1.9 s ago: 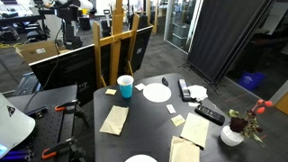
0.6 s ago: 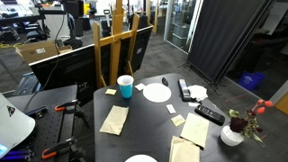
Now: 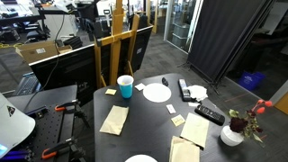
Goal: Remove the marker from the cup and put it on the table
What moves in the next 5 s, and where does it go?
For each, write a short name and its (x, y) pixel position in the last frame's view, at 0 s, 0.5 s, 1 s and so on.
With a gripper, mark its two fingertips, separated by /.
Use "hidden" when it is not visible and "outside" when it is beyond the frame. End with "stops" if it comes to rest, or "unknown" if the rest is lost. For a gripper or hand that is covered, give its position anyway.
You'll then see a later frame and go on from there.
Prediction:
gripper: (100, 46)/(93, 41) (108, 55)/(99, 50) (109, 61)/(101, 55) (109, 61)/(101, 55) (113, 63)/(104, 58) (121, 65)/(111, 60) (122, 69)/(112, 63) (121, 71)/(112, 66) (121, 73)/(113, 69) (122, 76)/(114, 72) (125, 76)/(118, 73)

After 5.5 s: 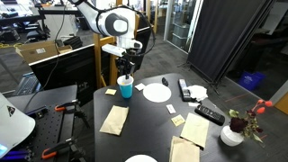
orange marker: (126, 89) (126, 89) (126, 89) (126, 89) (126, 89) (127, 89) (126, 78) (125, 67) (123, 55) (131, 52) (143, 62)
gripper: (127, 78)/(122, 76) (127, 80)/(123, 78) (127, 82)/(122, 80) (127, 84)/(122, 82) (126, 85)/(122, 83) (125, 85)/(123, 84) (125, 82)/(123, 81) (121, 68)/(119, 68) (120, 50)/(118, 49) (125, 45)/(124, 45) (137, 57)/(135, 56)

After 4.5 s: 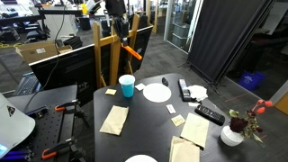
orange marker: (132, 52) (144, 63) (151, 78) (151, 91) (152, 94) (153, 98) (154, 103) (155, 107) (156, 109) (154, 113) (153, 113)
gripper: (126, 46)/(125, 45) (138, 58)/(136, 57) (143, 75)/(142, 73) (142, 87)/(142, 86) (143, 90)/(143, 88) (144, 95)/(144, 93) (145, 100)/(145, 98) (146, 104)/(146, 102) (147, 106)/(147, 104) (147, 107)/(146, 99) (143, 98)/(142, 88)

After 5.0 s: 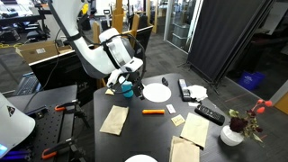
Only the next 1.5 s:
gripper: (143, 98)/(142, 88) (131, 90)/(132, 81) (125, 80)/(126, 71) (123, 76)/(125, 67)

